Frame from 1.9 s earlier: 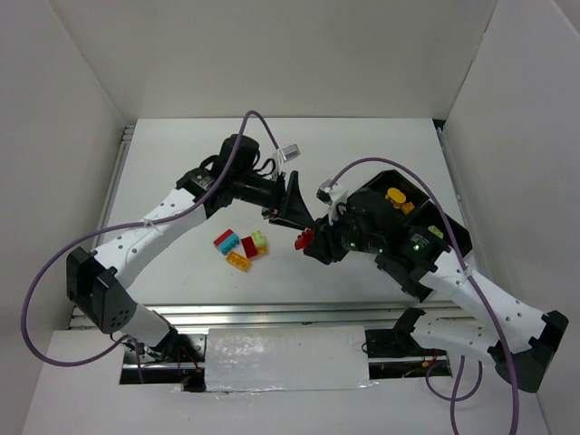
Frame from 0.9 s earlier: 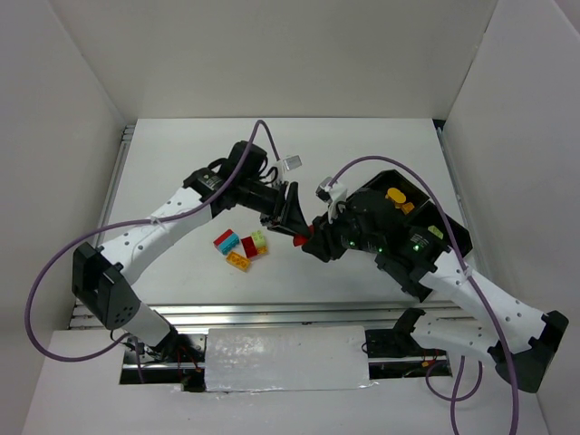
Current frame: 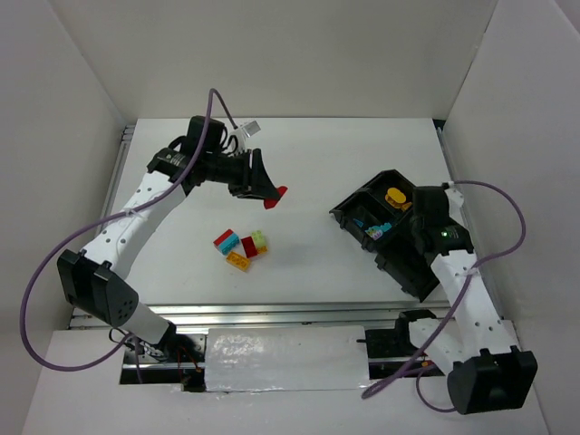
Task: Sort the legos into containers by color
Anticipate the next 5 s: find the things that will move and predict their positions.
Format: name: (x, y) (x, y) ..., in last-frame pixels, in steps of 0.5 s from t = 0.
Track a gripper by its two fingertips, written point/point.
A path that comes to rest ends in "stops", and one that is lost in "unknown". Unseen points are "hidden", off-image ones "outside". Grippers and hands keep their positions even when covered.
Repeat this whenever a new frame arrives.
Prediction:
red rounded lego brick: (275, 197) (277, 206) (307, 215) (316, 227) (316, 232) (319, 231) (365, 233) (409, 252) (403, 254) hidden (401, 256)
robot's left gripper: (271, 198)/(280, 196) (262, 205)/(272, 205) (302, 213)/(311, 217) (317, 224)/(325, 229) (311, 226)/(318, 235) (311, 224)/(318, 234) (267, 202)/(296, 217) (224, 216)/(256, 220) (214, 219)/(246, 219) (184, 223)/(215, 212) (160, 232)/(191, 216)
robot's right gripper: (399, 223)/(408, 231) (432, 226)/(439, 236) (428, 215)/(443, 237) (385, 191)/(403, 215) (310, 213)/(320, 236) (309, 223)/(311, 230) (372, 221)/(375, 229) (416, 245)/(420, 254) (401, 221)/(420, 246) (279, 236)/(305, 236) (230, 267)/(248, 255)

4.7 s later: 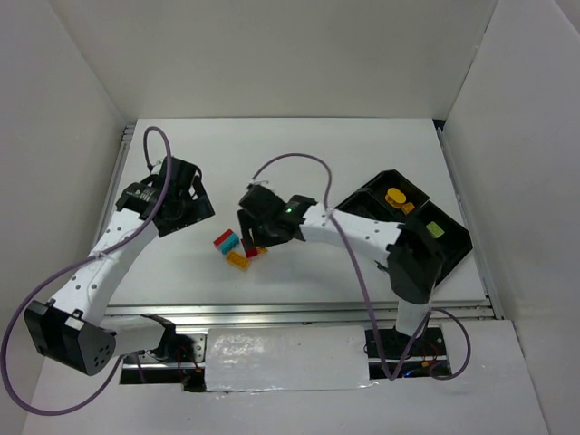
orange rectangular lego brick: (238, 261) (238, 261) (240, 260) (245, 254) (250, 249) (370, 195) (407, 192) (404, 195) (398, 199) (393, 201) (393, 201)
robot's left gripper: (175, 227)/(206, 214) (158, 236)/(189, 219) (154, 239)/(186, 223) (155, 237)/(186, 221) (157, 235)/(188, 220) (167, 236)/(198, 223) (169, 234)/(200, 223) (167, 234)/(199, 223) (166, 234)/(197, 222) (168, 239)/(199, 227) (171, 239)/(201, 228)
robot's right gripper: (247, 246)/(269, 241) (226, 267)/(244, 253) (226, 264)/(241, 249) (235, 261)/(242, 254) (237, 251)/(245, 245) (389, 182)/(398, 188) (410, 180)/(419, 187) (396, 164)/(416, 176) (272, 216)/(287, 211) (266, 245)/(278, 241) (252, 251)/(269, 244)

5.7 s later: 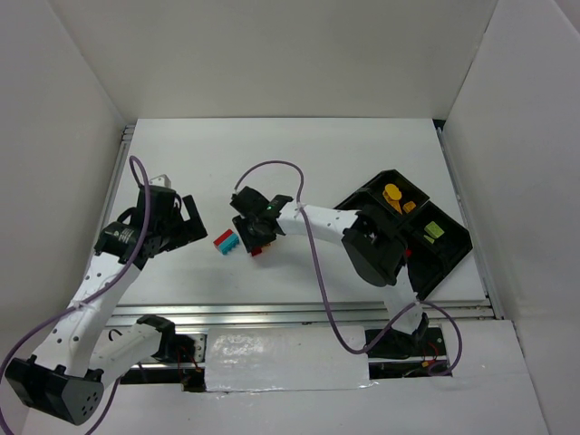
dark red lego brick: (254, 247) (304, 223) (355, 199) (398, 208) (406, 242) (411, 265) (414, 271) stops
lime green lego brick: hidden hidden (261, 231) (261, 231) (261, 231) (261, 231) (261, 231) (261, 231) (261, 231) (261, 230) (268, 218)
yellow lego brick with black stripes: (266, 242) (266, 242) (266, 242) (266, 242) (266, 242) (266, 242) (266, 242) (266, 242) (265, 241) (263, 239) (264, 223)
robot's left gripper: (173, 241)/(203, 230) (173, 241)/(204, 230) (174, 241)/(205, 230) (176, 240)/(206, 231) (177, 238)/(207, 228) (178, 237)/(208, 227) (188, 241)/(217, 230) (184, 244)/(213, 232) (183, 251)/(212, 240) (189, 249)/(219, 242) (228, 233)/(249, 230)
robot's right gripper: (249, 250)/(259, 245) (243, 248)/(252, 243) (319, 181)/(331, 182) (404, 201)/(414, 209) (403, 241)/(411, 250) (400, 236)/(418, 257) (334, 224)/(362, 230) (260, 236)/(284, 228) (253, 238)/(272, 230) (256, 234)/(266, 231) (260, 217)/(268, 218)

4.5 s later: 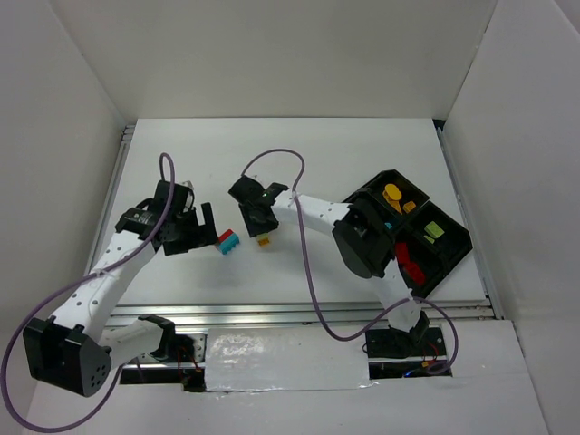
lime green lego brick: (260, 231) (268, 219) (271, 217) (274, 215) (281, 213) (372, 208) (423, 222) hidden hidden hidden hidden
yellow lego brick with black stripes: (263, 240) (264, 223) (264, 221) (264, 220) (262, 218) (253, 214) (251, 217) (258, 219) (268, 223) (277, 231) (314, 206)
robot's left gripper: (188, 249)/(218, 242) (224, 235)/(246, 231) (258, 225)/(264, 232) (265, 221)/(267, 227) (264, 225)/(266, 228) (255, 215)/(259, 220) (252, 225)/(257, 229) (255, 226)/(259, 230) (275, 233)/(277, 238) (279, 234)/(281, 239) (274, 228)/(283, 239)
robot's right gripper: (256, 234)/(266, 231) (260, 218)/(269, 218) (262, 207)/(265, 208) (261, 208)/(262, 208) (277, 215)/(277, 213) (367, 188)/(372, 195) (435, 213)/(441, 225) (412, 188)/(429, 213) (286, 206)/(291, 205) (268, 219)/(266, 214) (268, 217)/(268, 214)

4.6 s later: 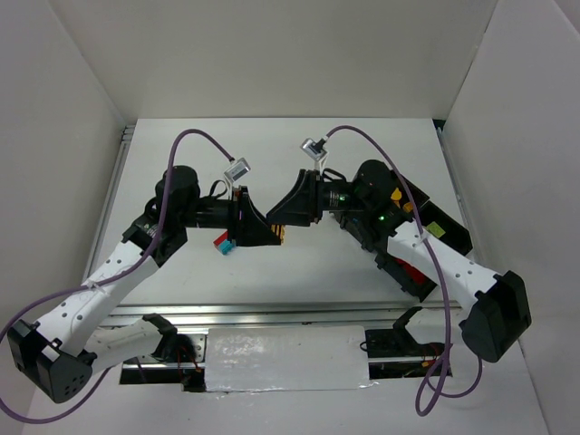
yellow lego brick with black stripes: (277, 231) (320, 201) (372, 176) (395, 198) (398, 207) stops
red flat lego brick: (223, 237) (223, 237) (223, 237) (223, 237) hidden (223, 237) (223, 237) (223, 237) (224, 237) (240, 223) (255, 212)
teal lego brick: (228, 244) (228, 244) (228, 244) (228, 244) (228, 244) (228, 244) (228, 244) (228, 244) (229, 243) (245, 229) (261, 218)
robot's left gripper: (279, 234)/(281, 239) (272, 227)/(283, 237) (236, 225)/(263, 226) (215, 237)/(245, 236) (206, 243)/(237, 238) (201, 248)/(229, 235) (208, 246)/(233, 231) (213, 246)/(236, 230) (214, 249)/(236, 233) (224, 242)/(241, 229) (254, 218)/(271, 201)
robot's right gripper: (267, 219)/(266, 215) (270, 213)/(271, 211) (376, 163)/(384, 170) (402, 174)/(417, 185) (380, 162)/(406, 178) (314, 222)/(343, 229) (312, 224)/(341, 230) (312, 227)/(341, 231) (310, 231)/(338, 233) (292, 245)/(314, 247) (269, 231)/(290, 232)

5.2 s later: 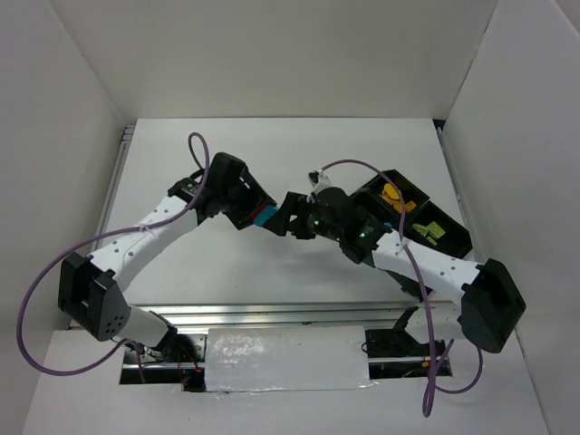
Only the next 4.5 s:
red flat lego brick: (259, 210) (257, 209) (238, 207) (222, 210) hidden (240, 216) (243, 215) (246, 213) (247, 215) (263, 213)
teal lego brick: (266, 217) (265, 218) (286, 245) (366, 214) (418, 217) (403, 220) (391, 218) (381, 214) (360, 212) hidden
robot's left gripper: (257, 220)/(274, 203) (257, 218)/(273, 201) (234, 213)/(251, 196) (211, 214)/(233, 203) (208, 223)/(231, 217) (226, 218)/(248, 212) (235, 220)/(256, 214) (238, 217)/(259, 211) (240, 217)/(260, 211) (260, 218)/(276, 207)
robot's right gripper: (265, 224)/(284, 226) (259, 212)/(268, 214) (277, 244)/(284, 243) (366, 208)/(375, 214) (423, 208)/(430, 218) (406, 214)/(412, 223) (394, 209)/(401, 218) (382, 205)/(390, 214) (357, 196)/(380, 213) (290, 236)/(304, 227)

